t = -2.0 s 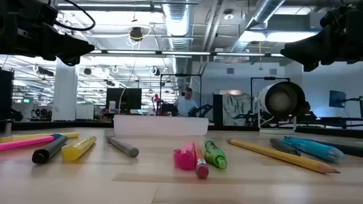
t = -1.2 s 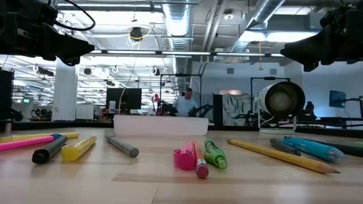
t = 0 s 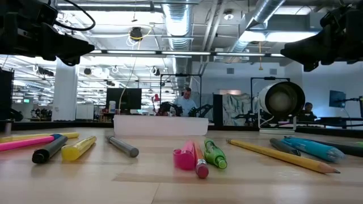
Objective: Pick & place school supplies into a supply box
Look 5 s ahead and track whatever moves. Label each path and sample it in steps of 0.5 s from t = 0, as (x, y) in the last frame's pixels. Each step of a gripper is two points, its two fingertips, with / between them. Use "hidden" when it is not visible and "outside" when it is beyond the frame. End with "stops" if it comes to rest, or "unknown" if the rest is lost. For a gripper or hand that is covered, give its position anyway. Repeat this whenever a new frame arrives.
robot's left gripper: (93, 48)/(88, 46) (93, 48)/(88, 46) (93, 46)/(88, 44) (85, 35)/(76, 32) (73, 22)/(62, 18) (92, 24)/(88, 22) (92, 21)/(87, 19) (94, 40)/(90, 38) (85, 16)/(76, 12) outside outside
robot's right gripper: (284, 48)/(280, 52) (284, 48)/(280, 52) (284, 44)/(280, 52) (285, 36)/(281, 43) outside outside outside outside/(257, 1) outside outside outside

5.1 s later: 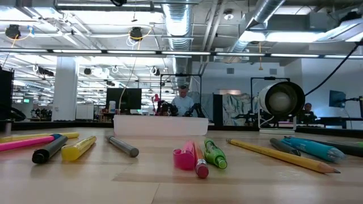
pink pen with blue end: (24, 143) (24, 143) (24, 143) (24, 143) (24, 143) (24, 143) (30, 146) (36, 148) (40, 151) stops
black marker: (50, 150) (50, 150) (50, 150) (50, 150) (50, 150) (50, 150) (56, 149) (61, 149) (66, 149) stops
yellow highlighter: (78, 148) (78, 148) (78, 148) (78, 148) (78, 148) (78, 148) (81, 149) (84, 149) stops
robot's left gripper: outside outside (110, 31)/(101, 27) (86, 82)/(82, 80) (83, 111)/(81, 111) (54, 114)/(45, 115) (46, 126)/(34, 128) (38, 144)/(24, 148) (44, 110)/(37, 112) (17, 117)/(2, 119) (31, 96)/(27, 91)
robot's right gripper: outside (230, 5)/(226, 10) (226, 14)/(223, 17) (244, 17)/(240, 21) (255, 39)/(250, 42) (260, 34)/(254, 37) (264, 26)/(256, 30) (263, 26)/(256, 29) (261, 26)/(253, 29) (262, 27)/(254, 30) (258, 26)/(250, 29)

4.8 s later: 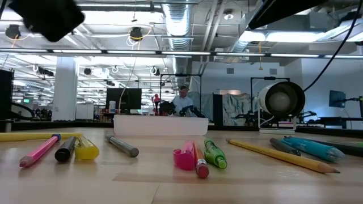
yellow pen: (37, 137) (37, 137) (37, 137) (37, 137) (37, 137) (37, 137) (72, 120) (108, 103) (144, 91) (149, 99) hidden
robot's left gripper: (76, 35)/(62, 20) outside (29, 124)/(25, 129) (35, 133)/(31, 137) (29, 145)/(21, 148) (24, 148)/(22, 149) (54, 125)/(53, 125) (79, 105)/(79, 105) (146, 90)/(146, 90) (151, 99)/(152, 100) (151, 97)/(151, 99)
robot's right gripper: (257, 24)/(250, 27) (258, 28)/(250, 29) (250, 31)/(244, 33) (253, 30)/(246, 33) (253, 30)/(246, 33) (256, 29)/(248, 32) (256, 29)/(248, 32) (255, 28)/(248, 31) (253, 26)/(246, 29) (256, 29)/(249, 32) (272, 50)/(267, 55)

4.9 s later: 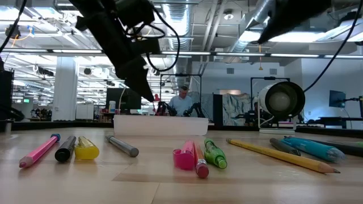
green-handled scissors: (360, 144) (360, 144) (360, 144) (360, 144) (360, 144) (360, 144) (360, 144) (360, 144) (356, 141) (351, 137) (347, 135)
robot's left gripper: (151, 98)/(152, 100) (141, 74)/(138, 78) (124, 59)/(123, 62) (123, 62)/(122, 65) (123, 62)/(122, 65) (122, 63)/(121, 67) stops
robot's right gripper: (263, 38)/(258, 43) (314, 87)/(312, 92) outside outside outside outside outside outside outside outside outside

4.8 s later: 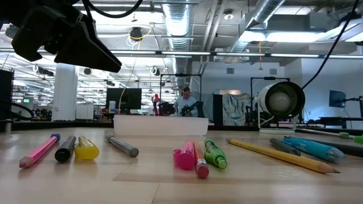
green-handled scissors: (349, 137) (343, 132) (336, 127) (320, 120) (269, 107) (219, 94) (177, 86) (172, 95) (166, 103) (161, 110) hidden
robot's left gripper: (121, 65)/(119, 69) (121, 65)/(119, 69) (121, 65)/(119, 69) (121, 65)/(119, 69) (120, 66)/(118, 71) (109, 73)/(108, 78) (92, 59)/(88, 63) (88, 58)/(84, 62) stops
robot's right gripper: outside outside outside outside (287, 97)/(286, 94) (221, 95)/(222, 92) (193, 94)/(193, 92) (190, 102)/(189, 100) (189, 118)/(187, 115) (187, 120)/(185, 117) (188, 121)/(186, 118)

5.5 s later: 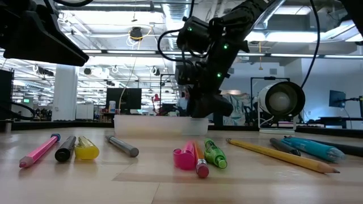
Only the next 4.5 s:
pink pen with blue end: (40, 151) (40, 151) (40, 151) (40, 151) (40, 151) (39, 151) (52, 149) (51, 147) (41, 147) (36, 146)
black marker: (66, 149) (66, 149) (66, 149) (66, 149) (65, 149) (64, 150) (73, 149) (82, 148) (86, 147) (86, 147)
yellow highlighter: (86, 149) (86, 149) (86, 149) (86, 149) (85, 149) (84, 149) (93, 148) (101, 147) (104, 146) (104, 146)
robot's left gripper: (88, 59)/(84, 63) (84, 65)/(79, 69) (65, 85)/(48, 91) (70, 117)/(49, 121) (65, 126)/(41, 129) (60, 147)/(34, 152) (45, 153)/(30, 156) (29, 157)/(24, 158) outside (8, 154)/(0, 156)
robot's right gripper: (190, 121)/(186, 114) (182, 90)/(179, 85) (226, 36)/(220, 38) outside outside outside outside outside stops

